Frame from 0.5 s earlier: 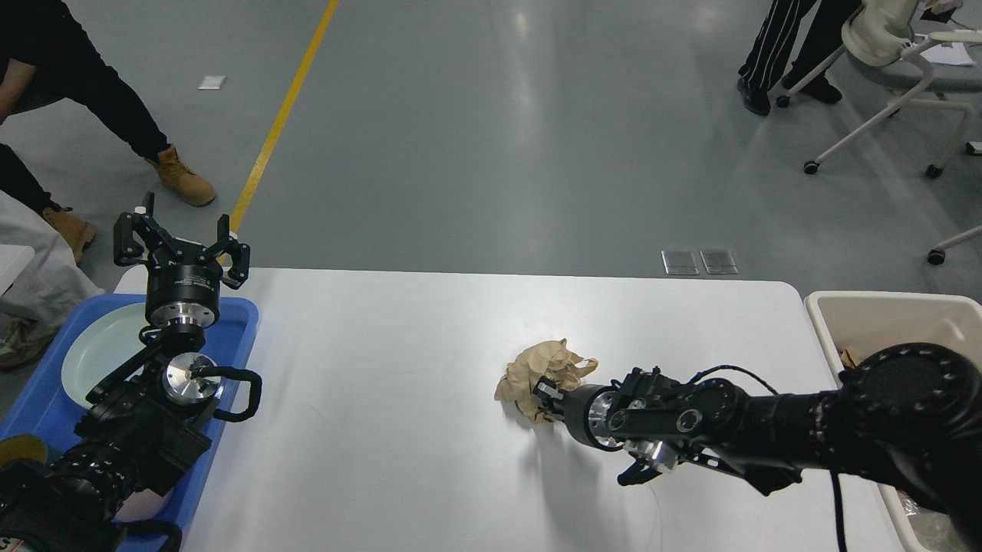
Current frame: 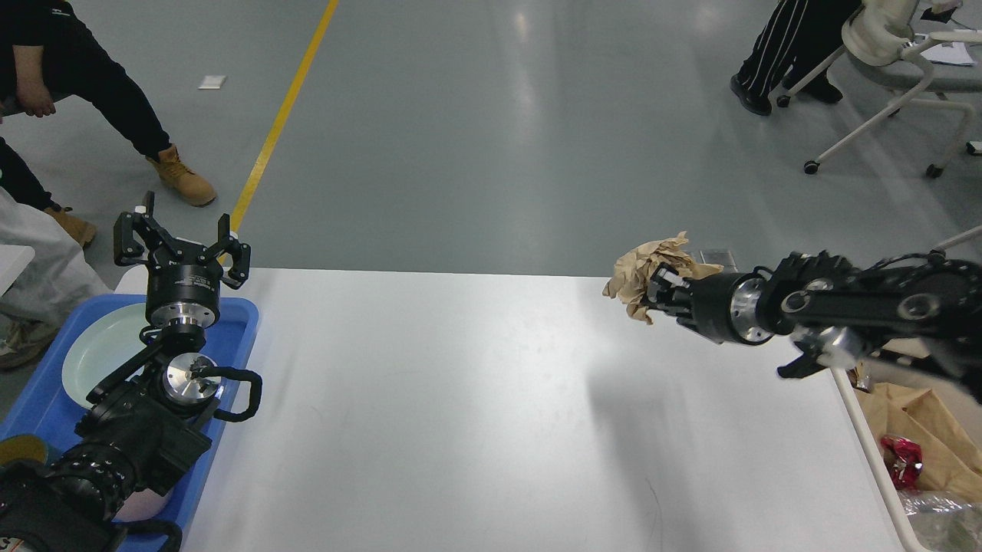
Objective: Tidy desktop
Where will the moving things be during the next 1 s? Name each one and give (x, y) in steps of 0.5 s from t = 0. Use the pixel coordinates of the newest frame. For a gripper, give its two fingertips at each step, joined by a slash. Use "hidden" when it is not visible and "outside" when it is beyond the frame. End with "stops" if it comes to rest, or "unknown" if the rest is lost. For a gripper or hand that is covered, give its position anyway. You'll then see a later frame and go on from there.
crumpled brown paper: (655, 276) (861, 175) (942, 361)
robot's right gripper: (649, 284)/(649, 284) (869, 211)/(869, 211) (965, 323)/outside

